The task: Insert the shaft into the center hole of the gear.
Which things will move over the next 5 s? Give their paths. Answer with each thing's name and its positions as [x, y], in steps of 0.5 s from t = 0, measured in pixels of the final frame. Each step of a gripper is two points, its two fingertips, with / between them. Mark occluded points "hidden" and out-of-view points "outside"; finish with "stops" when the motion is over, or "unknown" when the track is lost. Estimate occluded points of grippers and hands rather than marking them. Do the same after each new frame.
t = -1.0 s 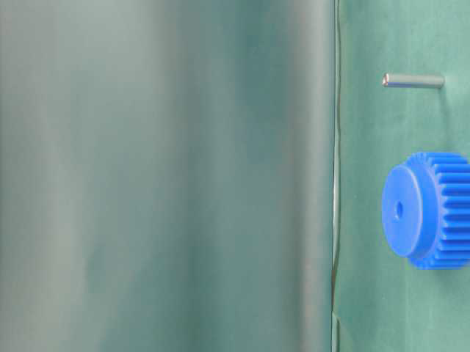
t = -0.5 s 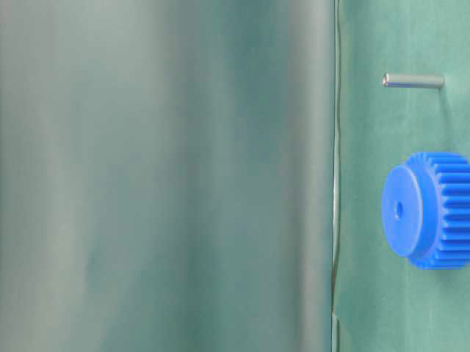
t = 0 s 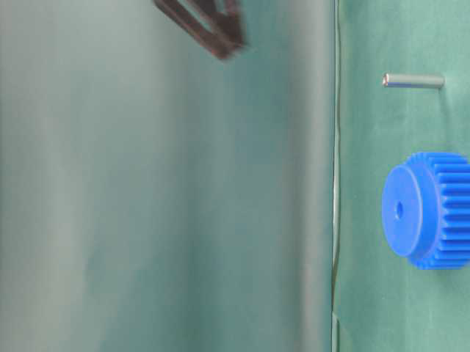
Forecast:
silver metal shaft: [413, 81] [413, 81] [413, 81] [404, 83] [356, 100] [325, 149] [330, 194] [361, 209] [368, 216] [350, 211] [340, 201]
black robot gripper: [242, 48]/[224, 59] [378, 80]/[348, 84] [411, 80]/[379, 85] [386, 93]/[378, 95] [335, 111]/[329, 111] [304, 161]/[299, 160] [308, 206]/[304, 204] [340, 223]/[336, 222] [348, 233]/[344, 231] [331, 227]/[327, 225] [321, 216]/[317, 215]

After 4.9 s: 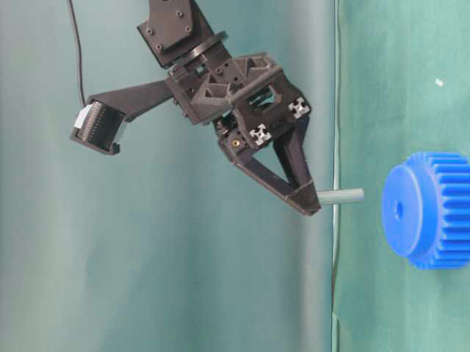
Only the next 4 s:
silver metal shaft: [333, 197] [358, 211] [390, 211] [412, 210] [414, 210] stops
black robot gripper: [314, 213]/[310, 211] [338, 225]/[334, 224] [364, 226]/[359, 224] [382, 226]/[375, 222] [383, 225]/[370, 218] [385, 224]/[365, 214] [307, 153]/[292, 146] [225, 77]/[214, 74] [152, 11]/[145, 10]

